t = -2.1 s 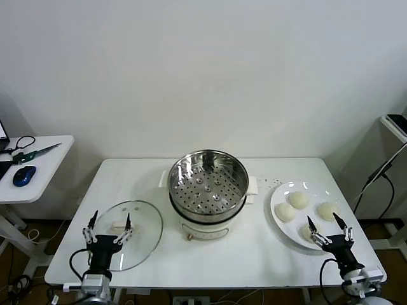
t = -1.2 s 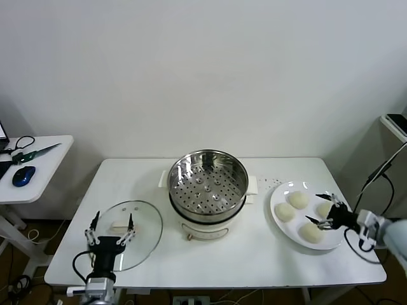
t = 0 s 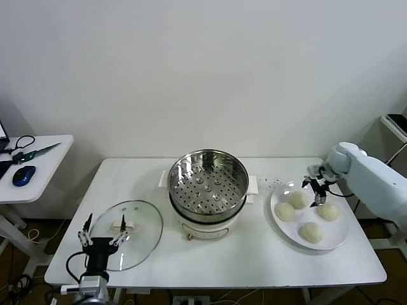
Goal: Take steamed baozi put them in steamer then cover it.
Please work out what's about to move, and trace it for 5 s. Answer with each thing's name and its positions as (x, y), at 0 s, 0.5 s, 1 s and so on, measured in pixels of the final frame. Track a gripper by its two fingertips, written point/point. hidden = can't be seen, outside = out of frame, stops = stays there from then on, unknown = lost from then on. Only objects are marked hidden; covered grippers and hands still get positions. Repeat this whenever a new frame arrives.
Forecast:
white baozi: (298, 200) (298, 200) (298, 198) (288, 177) (255, 153) (229, 153) (217, 165) (207, 173) stops
robot's left gripper: (92, 213)/(123, 214) (92, 214)/(123, 215) (92, 215)/(123, 216) (92, 217)/(123, 218) (94, 219)/(124, 220) (94, 218)/(125, 219) (93, 220)/(124, 221) (93, 221)/(124, 222) (92, 219)/(123, 220) (92, 218)/(123, 218) (89, 222)/(121, 222)
robot's right gripper: (304, 190)/(311, 210) (298, 193)/(305, 211) (299, 193)/(305, 208) (284, 164)/(293, 179) (236, 143)/(253, 153) (203, 159)/(222, 162) (199, 173)/(218, 173) (198, 171)/(220, 172) (218, 150)/(240, 162) (269, 163)/(278, 185) (286, 193)/(292, 214)

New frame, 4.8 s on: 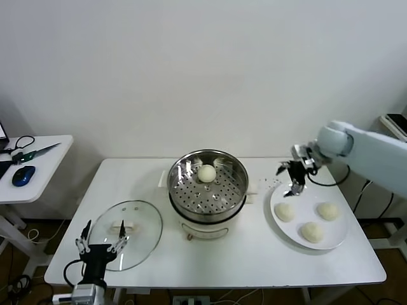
white baozi: (285, 212) (285, 212) (285, 205) (286, 198) (279, 189) (240, 172) (202, 156) (195, 178) (192, 189) stops
robot's left gripper: (90, 220)/(122, 220) (87, 226)/(119, 225) (87, 227)/(119, 226) (88, 226)/(120, 226) (92, 227)/(124, 228) (104, 228)/(134, 231) (108, 229)/(138, 235) (108, 225)/(137, 230) (109, 223)/(138, 228) (109, 221)/(139, 226) (108, 217)/(138, 221)
robot's right gripper: (283, 183)/(289, 205) (287, 200)/(292, 221) (286, 204)/(290, 223) (286, 204)/(290, 220) (281, 168)/(284, 184) (238, 138)/(240, 155) (200, 154)/(203, 171) (194, 177)/(197, 194) (192, 180)/(196, 200) (204, 167)/(209, 188) (254, 161)/(260, 183)

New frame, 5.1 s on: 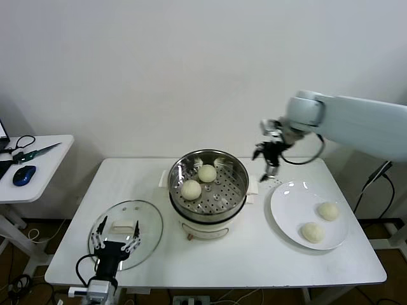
white baozi: (312, 232) (312, 232) (312, 232) (311, 231) (305, 219) (290, 190) (273, 169) (249, 182) (225, 196) (211, 204) (211, 204)
robot's left gripper: (107, 216)/(137, 220) (102, 218)/(133, 222) (99, 222)/(130, 225) (99, 226)/(130, 229) (99, 227)/(130, 230) (99, 229)/(130, 231) (102, 227)/(132, 230) (99, 230)/(130, 232) (97, 232)/(128, 234) (99, 231)/(129, 233) (98, 228)/(128, 230)
robot's right gripper: (265, 165)/(271, 188) (301, 200)/(308, 223) (312, 219)/(319, 242) (311, 222)/(318, 243) (308, 222)/(315, 240) (295, 189)/(308, 205) (252, 158)/(271, 168) (210, 179)/(231, 183) (201, 205)/(222, 206) (200, 205)/(225, 206) (220, 170)/(243, 180)

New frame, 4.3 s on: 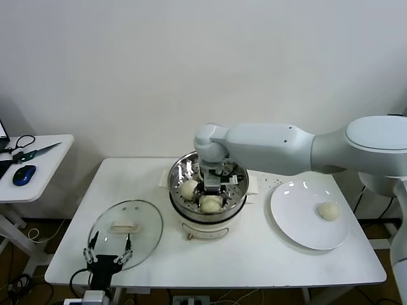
white baozi: (328, 211) (328, 211) (328, 211) (328, 211) (328, 211) (328, 211) (328, 211) (327, 208) (315, 188) (279, 162) (242, 162)
robot's left gripper: (99, 231)/(129, 233) (97, 230)/(128, 232) (98, 227)/(129, 229) (93, 231)/(124, 233) (93, 236)/(124, 239) (93, 237)/(124, 240) (96, 237)/(126, 239) (97, 237)/(127, 239) (100, 236)/(130, 239) (106, 228)/(136, 232) (106, 223)/(136, 227)
robot's right gripper: (200, 206)/(225, 207) (208, 188)/(233, 192) (254, 157)/(270, 176) (308, 183)/(318, 205) (328, 199)/(337, 221) (329, 201)/(337, 221) (328, 202)/(335, 222) (327, 204)/(333, 221) (317, 183)/(322, 199) (275, 148)/(278, 165) (237, 157)/(241, 175)

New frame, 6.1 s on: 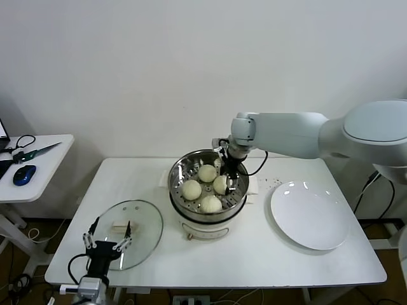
glass lid with white handle: (126, 235) (126, 235) (126, 235) (126, 235) (126, 235) (126, 235) (126, 235) (126, 235) (126, 235) (124, 234) (113, 229)
robot's left gripper: (99, 217)/(129, 220) (100, 216)/(130, 219) (93, 217)/(124, 221) (90, 217)/(121, 222) (90, 213)/(117, 225) (109, 217)/(118, 234) (119, 217)/(122, 233) (121, 211)/(125, 226) (121, 206)/(125, 218) (125, 212)/(126, 216) (116, 207)/(117, 208)
robot's right gripper: (223, 175)/(227, 195) (226, 166)/(230, 186) (230, 147)/(228, 169) (243, 138)/(230, 157) (275, 151)/(256, 163) (299, 176)/(278, 184) (303, 189)/(282, 195) (301, 195)/(280, 202) (299, 198)/(278, 205) (297, 199)/(276, 206) (300, 198)/(279, 205)

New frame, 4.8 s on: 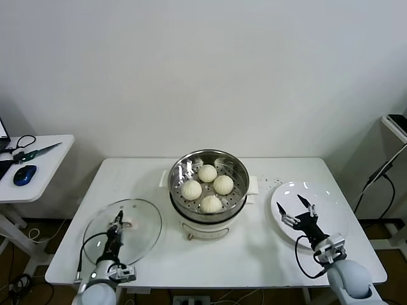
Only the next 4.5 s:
glass lid with white handle: (122, 233) (103, 225) (104, 205) (140, 189) (188, 182) (207, 181) stops
robot's left gripper: (123, 211)/(124, 212) (105, 201)/(105, 203) (97, 179)/(98, 180) (135, 161)/(136, 163) (187, 154)/(188, 156) (209, 154)/(209, 156) (208, 156)/(208, 157) (208, 157)/(208, 159) stops
robot's right gripper: (298, 199)/(277, 206) (301, 197)/(280, 204) (301, 195)/(281, 202) (302, 196)/(282, 203) (308, 199)/(287, 206) (309, 200)/(288, 207) stops

